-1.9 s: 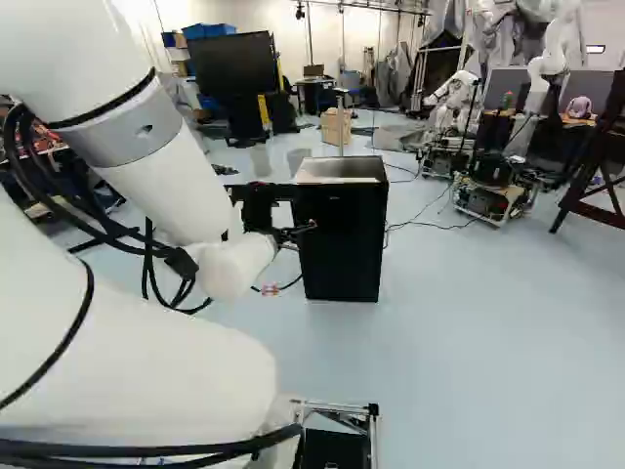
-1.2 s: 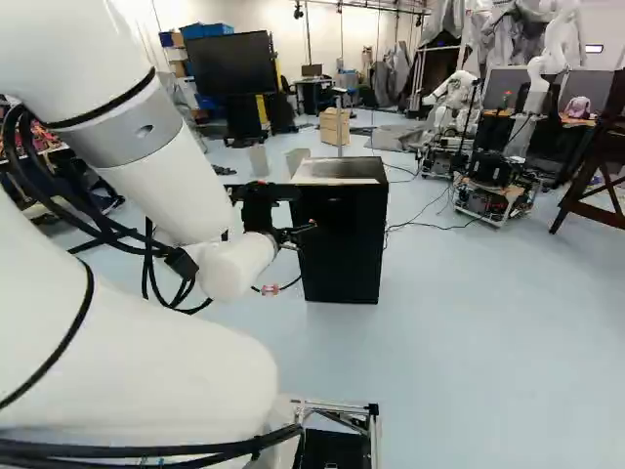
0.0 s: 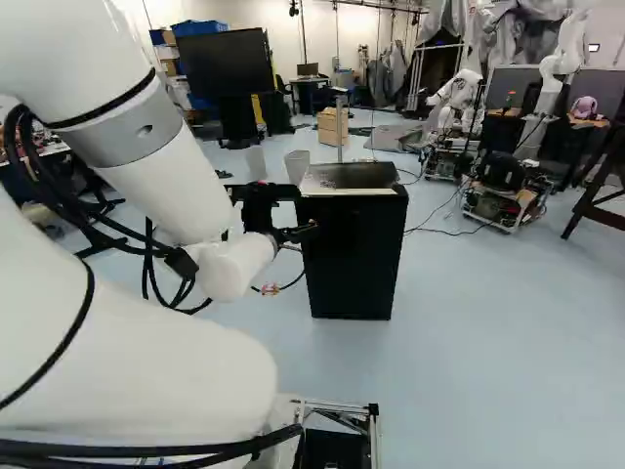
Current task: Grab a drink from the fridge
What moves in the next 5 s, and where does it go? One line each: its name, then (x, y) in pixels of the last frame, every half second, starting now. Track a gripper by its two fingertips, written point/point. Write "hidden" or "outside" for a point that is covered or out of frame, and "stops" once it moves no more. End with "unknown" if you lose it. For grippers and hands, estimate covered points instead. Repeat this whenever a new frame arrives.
black mini fridge door: (353, 256) (357, 262) (361, 265) (366, 267) stops
robot's right gripper: (270, 221)/(313, 223) (270, 221)/(313, 223) (270, 221)/(313, 223) (270, 221)/(313, 223) (268, 221)/(311, 222) (270, 214)/(312, 218) (277, 204)/(316, 214) (288, 201)/(322, 216) (296, 208)/(325, 228) (298, 216)/(323, 237) (294, 215)/(317, 235)

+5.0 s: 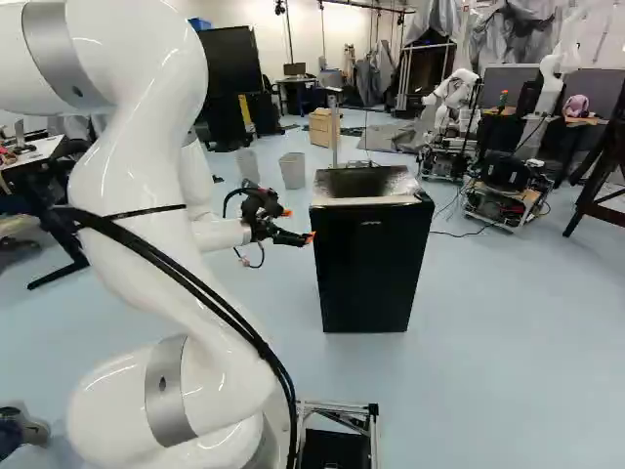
robot's right gripper: (294, 215)/(317, 235) (298, 213)/(319, 234) (300, 212)/(321, 234) (303, 212)/(324, 234) (307, 211)/(327, 234) (310, 211)/(330, 234) (313, 212)/(332, 235) (312, 216)/(332, 239) (310, 220)/(331, 244) (296, 222)/(319, 244) (294, 216)/(316, 238)

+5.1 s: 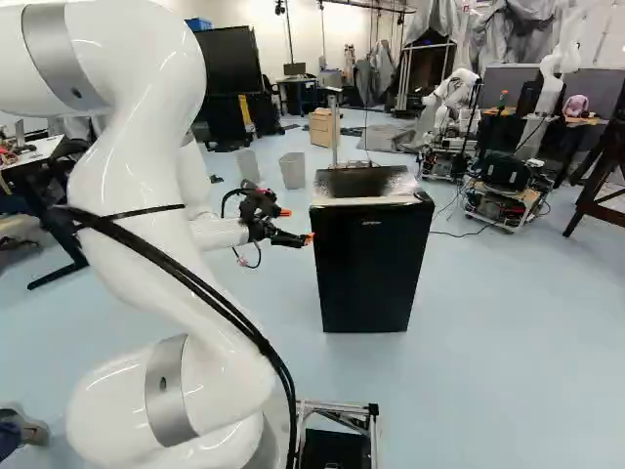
black mini fridge door: (369, 267) (369, 267) (369, 267) (369, 267) (369, 267) (370, 272) (373, 278) (375, 281) (376, 283) (376, 284) (383, 292)
robot's right gripper: (294, 215)/(316, 236) (300, 212)/(320, 234) (306, 212)/(326, 234) (311, 210)/(331, 233) (314, 212)/(333, 235) (317, 215)/(337, 239) (321, 220)/(342, 245) (326, 228)/(348, 254) (331, 237)/(354, 265) (337, 248)/(361, 279) (346, 259)/(371, 295)

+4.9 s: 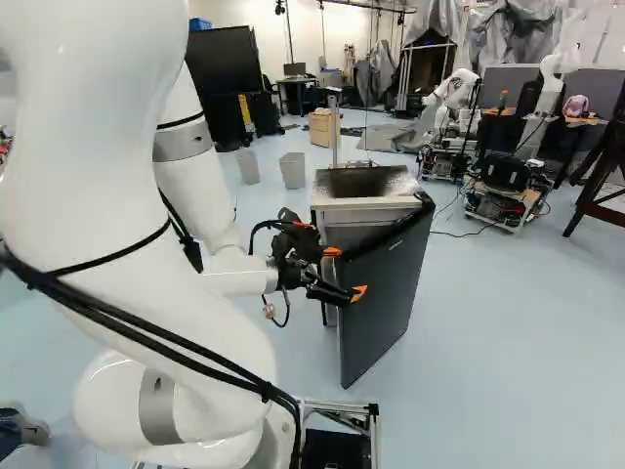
black mini fridge door: (381, 290) (388, 296) (399, 301) (409, 304) (419, 308) (434, 311) (447, 313) (455, 314) stops
red soda can: hidden hidden (384, 272) (398, 278) (412, 284) (428, 289) (444, 292) (453, 292) stops
robot's right gripper: (343, 256)/(368, 291) (358, 267)/(384, 308) (380, 276)/(402, 325) (406, 284)/(423, 339) (434, 290)/(445, 349) (461, 293)/(469, 353) (488, 294)/(492, 354) (492, 292)/(498, 352) (458, 277)/(480, 331) (420, 265)/(453, 310) (387, 256)/(425, 289)

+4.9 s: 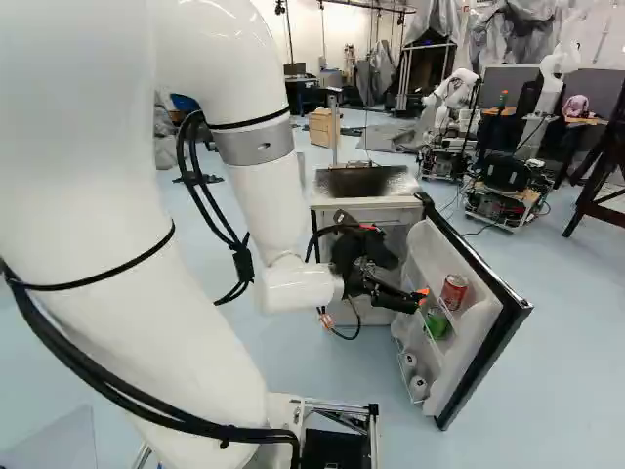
robot's right gripper: (391, 257)/(429, 293) (367, 247)/(408, 271) (345, 240)/(388, 255) (343, 233)/(385, 243) (355, 237)/(397, 250) (364, 245)/(404, 265) (375, 251)/(412, 278) (399, 258)/(431, 293) (413, 268)/(436, 307) (421, 268)/(441, 308) (424, 269)/(444, 309)

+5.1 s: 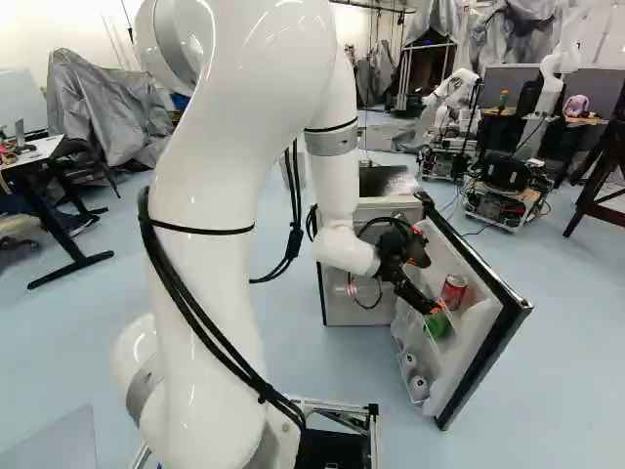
robot's right gripper: (424, 269)/(445, 309) (431, 269)/(451, 309) (437, 269)/(458, 310) (438, 269)/(460, 310) (436, 271)/(463, 307) (439, 271)/(466, 308) (448, 279)/(464, 300) (452, 284)/(462, 296) (453, 281)/(462, 294) (452, 278)/(462, 291) (448, 277)/(458, 289)

